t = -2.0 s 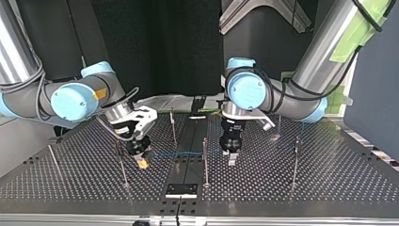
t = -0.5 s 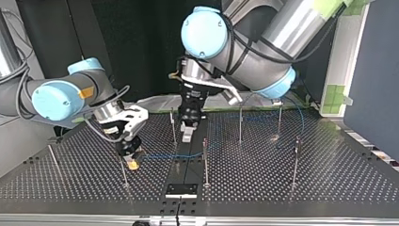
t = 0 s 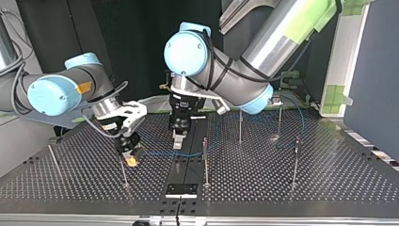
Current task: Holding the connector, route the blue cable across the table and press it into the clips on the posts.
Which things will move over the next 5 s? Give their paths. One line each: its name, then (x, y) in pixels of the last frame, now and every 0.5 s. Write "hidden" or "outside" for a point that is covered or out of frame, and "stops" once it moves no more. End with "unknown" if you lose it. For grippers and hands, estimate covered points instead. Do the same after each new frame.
blue cable with connector: (253, 120) (253, 120) (253, 120) (253, 120) (253, 120) (252, 119) (249, 118) (245, 116) (243, 115) stops
robot's left gripper: (177, 142) (182, 155) (179, 162) (180, 160) (183, 156) (178, 138) (184, 127) (186, 115) (191, 101) (187, 106) (187, 110)
robot's right gripper: (137, 156) (136, 156) (137, 156) (137, 157) (138, 155) (144, 143) (145, 129) (140, 119) (148, 107) (148, 108) (144, 112)

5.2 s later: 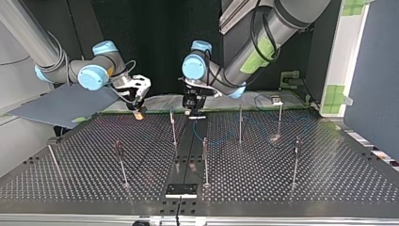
blue cable with connector: (241, 115) (240, 118) (239, 121) (238, 122) (237, 123) (237, 123) (236, 123) stops
robot's left gripper: (188, 114) (190, 121) (193, 127) (190, 138) (192, 131) (190, 123) (184, 112) (170, 102) (162, 100) (161, 95) (157, 101)
robot's right gripper: (142, 112) (140, 116) (134, 125) (130, 127) (132, 126) (132, 126) (131, 126) (128, 126) (125, 124) (124, 123) (125, 119)

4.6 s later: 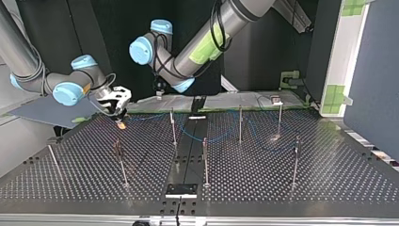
blue cable with connector: (233, 122) (233, 122) (233, 122) (233, 122) (233, 122) (232, 122) (227, 127) (221, 130) (216, 132) (212, 134) (209, 135)
robot's left gripper: (161, 95) (155, 103) (151, 112) (155, 121) (152, 120) (153, 120) (148, 126) (142, 134) (140, 142) (140, 147) (133, 134)
robot's right gripper: (125, 122) (125, 119) (125, 119) (125, 119) (125, 120) (123, 121) (113, 135) (106, 141) (98, 148) (94, 153) (94, 151)

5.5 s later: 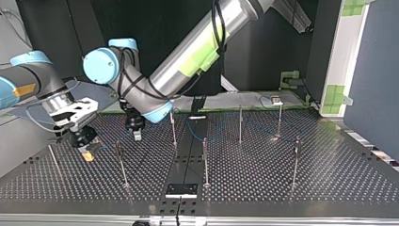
robot's left gripper: (138, 138) (140, 152) (147, 154) (144, 152) (145, 146) (136, 133) (136, 137) (140, 142) (133, 141) (138, 134) (148, 117)
robot's right gripper: (95, 151) (91, 153) (87, 154) (87, 154) (88, 154) (88, 153) (90, 153) (92, 153) (96, 152) stops

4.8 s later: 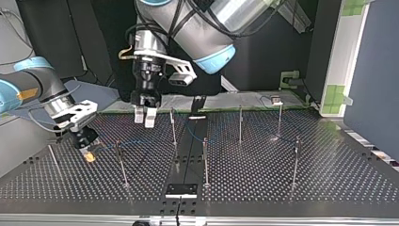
robot's left gripper: (145, 123) (152, 110) (158, 99) (168, 89) (178, 79) (188, 70) (213, 70) (230, 65) (236, 58) stops

